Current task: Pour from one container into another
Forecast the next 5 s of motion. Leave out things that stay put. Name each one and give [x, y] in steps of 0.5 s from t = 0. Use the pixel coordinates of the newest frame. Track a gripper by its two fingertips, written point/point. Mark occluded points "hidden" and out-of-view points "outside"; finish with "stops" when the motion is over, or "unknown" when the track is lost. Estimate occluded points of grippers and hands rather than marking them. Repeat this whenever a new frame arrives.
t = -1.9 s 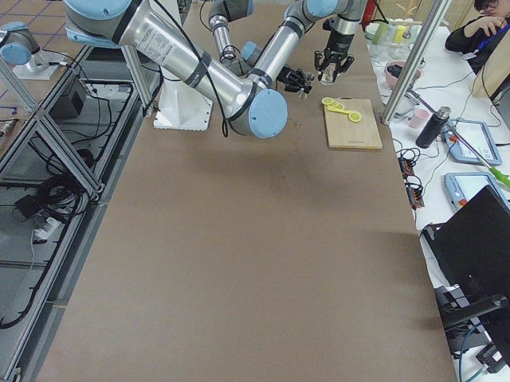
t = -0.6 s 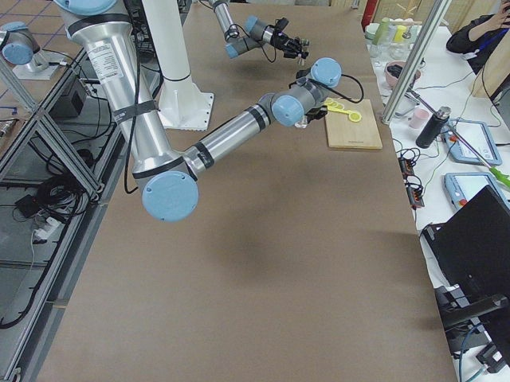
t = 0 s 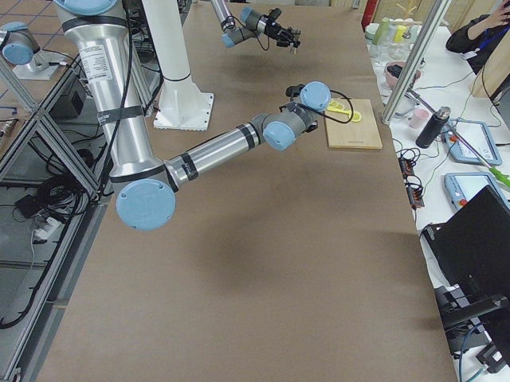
steel jigger: [295, 41] [293, 35] [291, 29] [289, 28] [286, 33] [290, 39] [299, 45] [304, 49] [307, 53] stops
robot's left gripper: [295, 37]/[293, 39] [291, 29]/[290, 32] [295, 26]/[294, 28] [293, 29]/[293, 32] [290, 34]/[290, 37] [292, 41]/[292, 42] [304, 45]/[305, 47] [311, 49]/[313, 51] [312, 51]/[313, 53] [311, 50]/[314, 54] [306, 43]/[311, 52]
robot's right gripper: [281, 137]/[293, 137] [276, 146]/[288, 145] [270, 157]/[282, 155] [264, 160]/[275, 159] [263, 165]/[273, 163] [264, 167]/[275, 166] [265, 167]/[276, 166] [264, 164]/[279, 163] [262, 164]/[282, 162] [261, 164]/[280, 162] [260, 158]/[280, 158]

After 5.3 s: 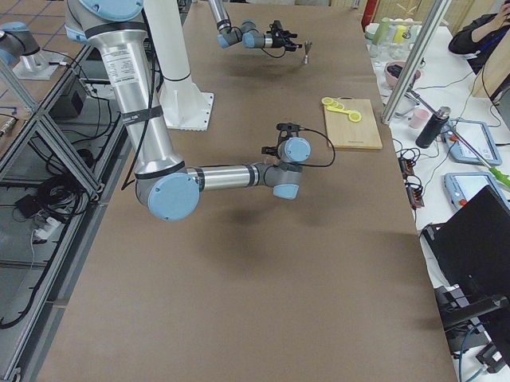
robot's left gripper: [299, 36]/[303, 46] [296, 29]/[300, 38] [294, 27]/[296, 38] [292, 34]/[288, 45] [294, 33]/[286, 41] [301, 13]/[293, 21] outside/[293, 3] outside outside outside outside
robot's right gripper: [268, 152]/[288, 153] [305, 144]/[325, 153] [333, 157]/[351, 174] [341, 188]/[351, 209] [327, 213]/[331, 237] [301, 229]/[298, 254] [294, 237]/[290, 263] stops

